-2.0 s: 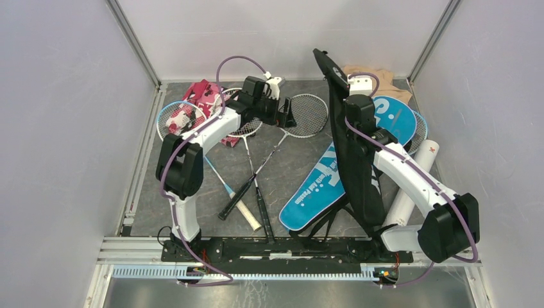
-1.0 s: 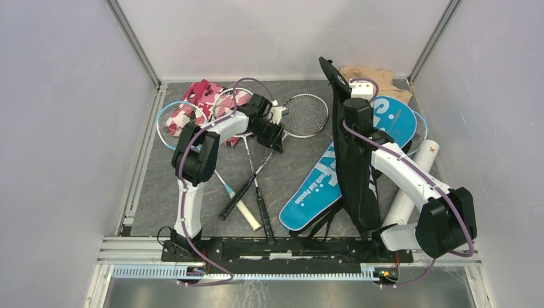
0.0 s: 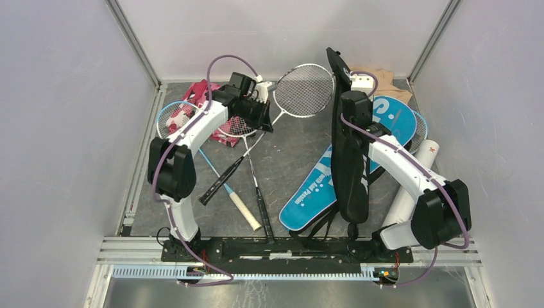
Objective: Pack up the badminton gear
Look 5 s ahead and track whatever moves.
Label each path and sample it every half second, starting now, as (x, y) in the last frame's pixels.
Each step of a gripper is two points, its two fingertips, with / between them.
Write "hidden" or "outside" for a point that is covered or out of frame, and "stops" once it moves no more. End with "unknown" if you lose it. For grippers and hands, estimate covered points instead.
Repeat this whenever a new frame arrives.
white racket with black grip: (267, 130) (260, 135) (268, 148) (287, 149) (309, 147) (325, 149) (325, 154) (325, 154) (331, 151) (337, 143) (346, 142)
robot's left gripper: (272, 131)/(272, 131) (262, 139)/(262, 140) (273, 151)/(273, 151) (298, 147)/(298, 147) (319, 143)/(319, 143) (334, 144)/(336, 144) (322, 164)/(330, 163) (316, 173)/(321, 173) (325, 165)/(325, 165) (339, 147)/(339, 147) (346, 143)/(346, 143)
robot's right gripper: (366, 109)/(366, 109) (362, 108)/(362, 108) (361, 110)/(361, 110) (356, 112)/(356, 112) (349, 116)/(349, 116) (351, 119)/(351, 119) (349, 119)/(349, 119) (348, 118)/(348, 118) (346, 119)/(346, 119) (341, 124)/(341, 124) (339, 123)/(339, 123)

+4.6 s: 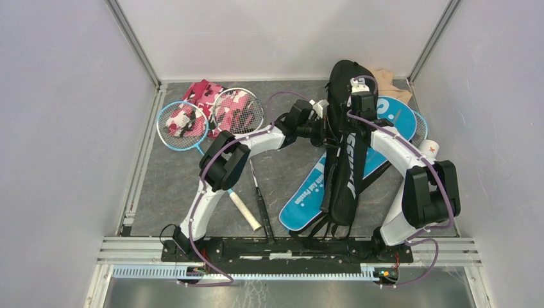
white racket with black grip: (250, 160) (250, 160) (250, 160) (250, 160) (250, 160) (250, 160) (250, 159) (253, 158) (263, 157) (277, 160) (292, 161)
blue racket with cream grip: (207, 161) (207, 161) (207, 161) (207, 161) (207, 161) (207, 161) (203, 162) (193, 163) stops
robot's left gripper: (341, 145)/(341, 145) (345, 142)/(345, 142) (343, 144)/(343, 144) (312, 149)/(319, 152) (248, 148)/(259, 151) (242, 152)/(252, 154) (252, 152)/(253, 152) (257, 145)/(257, 145) (267, 145)/(267, 145) (285, 157)/(285, 157) (297, 159)/(297, 159)
robot's right gripper: (341, 124)/(341, 124) (338, 124)/(338, 124) (337, 124)/(337, 124) (343, 119)/(343, 119) (344, 114)/(344, 114) (343, 114)/(343, 114) (343, 116)/(343, 116) (343, 116)/(343, 116) (345, 111)/(345, 111) stops

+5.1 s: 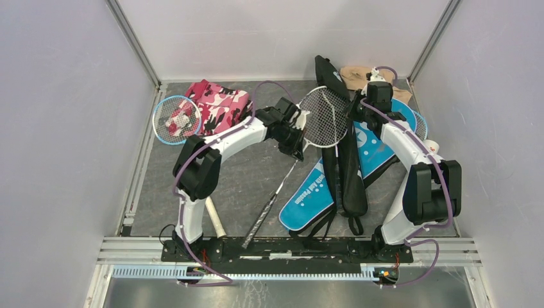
white racket with black grip: (296, 162) (311, 165) (324, 170) (329, 173) (329, 174) (329, 174) (329, 174) (331, 168) (333, 161) (333, 154) (330, 147)
robot's left gripper: (302, 160)/(302, 160) (317, 158)/(318, 158) (328, 154)/(332, 154) (317, 174)/(326, 173) (323, 188)/(331, 190) (328, 191)/(333, 193) (331, 193)/(333, 194) (330, 190)/(331, 190) (332, 184)/(332, 184) (337, 161)/(338, 161) (338, 152)/(338, 151)

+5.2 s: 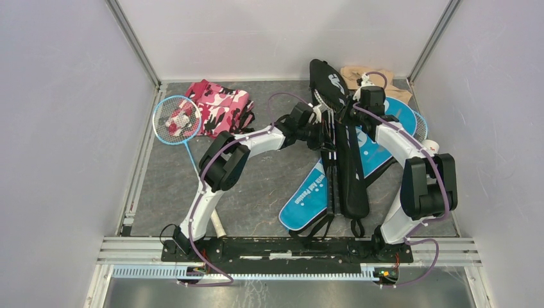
black racket bag: (340, 136) (340, 138) (340, 139) (340, 139) (340, 138) (332, 135) (321, 136) (311, 138) (308, 143) (316, 141) (325, 140)
white racket with black grip: (335, 140) (335, 141) (335, 142) (335, 142) (335, 141) (326, 136) (311, 136) (301, 138) (299, 141) (310, 142) (320, 143)
white racket with black grip: (329, 143) (329, 143) (329, 144) (329, 144) (329, 143) (322, 136) (308, 136) (299, 138) (296, 141) (305, 142) (315, 144)
robot's left gripper: (335, 149)/(335, 149) (325, 156)/(332, 156) (318, 163)/(326, 163) (319, 153)/(326, 154) (323, 148)/(323, 148) (318, 132)/(318, 132) (302, 132)/(302, 132) (293, 127)/(293, 127) (293, 141)/(293, 141) (300, 144)/(300, 144) (301, 155)/(306, 155)
robot's right gripper: (336, 117)/(336, 117) (336, 118)/(336, 118) (336, 118)/(336, 118) (336, 119)/(336, 119) (337, 119)/(337, 119) (346, 109)/(346, 109) (338, 117)/(338, 117) (323, 129)/(323, 129) (321, 132)/(321, 132) (325, 115)/(325, 115) (329, 117)/(329, 117)

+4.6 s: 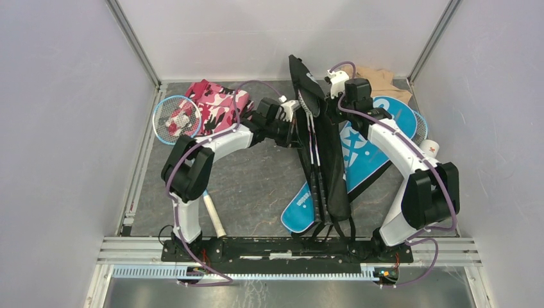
black racket bag: (321, 139) (327, 141) (330, 142) (333, 144) (334, 145) (341, 138) (343, 141) (342, 143) (341, 146) stops
white racket with black grip: (315, 141) (322, 143) (325, 145) (328, 147) (330, 147) (340, 144) (342, 145) (340, 146) (338, 148) stops
white racket with black grip: (310, 142) (317, 144) (321, 146) (324, 147) (326, 148) (334, 144) (337, 144) (335, 145) (334, 148) stops
robot's left gripper: (303, 147)/(303, 147) (296, 160)/(305, 161) (311, 165)/(320, 169) (320, 172)/(330, 173) (328, 172)/(335, 172) (337, 169)/(338, 169) (341, 167)/(341, 167) (346, 163)/(347, 163) (338, 156)/(343, 152) (326, 158)/(332, 157) (316, 161)/(324, 160)
robot's right gripper: (327, 112)/(327, 112) (329, 117)/(329, 117) (328, 118)/(328, 118) (332, 124)/(332, 124) (331, 124)/(331, 124) (331, 127)/(331, 127) (333, 127)/(333, 127) (332, 126)/(332, 126) (330, 127)/(330, 127) stops

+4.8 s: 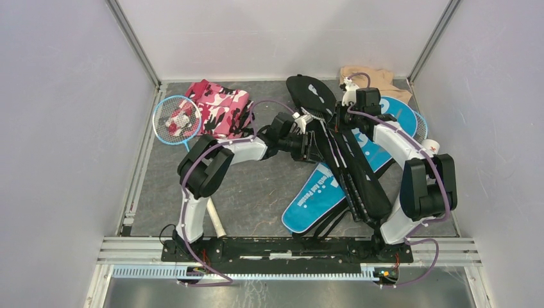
black racket bag: (338, 145) (338, 145) (327, 140) (306, 137) (304, 135) (308, 134) (314, 136) (315, 139) (318, 136) stops
white racket with black grip: (334, 147) (334, 147) (324, 143) (303, 137) (301, 135) (304, 134) (312, 140) (314, 142) stops
white racket with black grip: (330, 149) (330, 149) (319, 143) (299, 137) (297, 135) (300, 134) (307, 142) (309, 144) stops
robot's left gripper: (316, 162)/(324, 161) (322, 156)/(329, 155) (312, 148)/(312, 148) (291, 132)/(291, 132) (291, 130)/(291, 130) (292, 126)/(292, 126) (293, 131)/(296, 130) (298, 148)/(304, 155) (319, 176)/(320, 193) (323, 170)/(327, 187) (325, 167)/(332, 183)
robot's right gripper: (327, 126)/(327, 126) (327, 127)/(327, 127) (327, 121)/(327, 121) (310, 122)/(312, 122) (311, 135)/(317, 132) (322, 151)/(325, 149) (328, 143)/(328, 143) (330, 147)/(330, 147) (330, 149)/(333, 147) (339, 165)/(352, 154) (347, 174)/(362, 159)

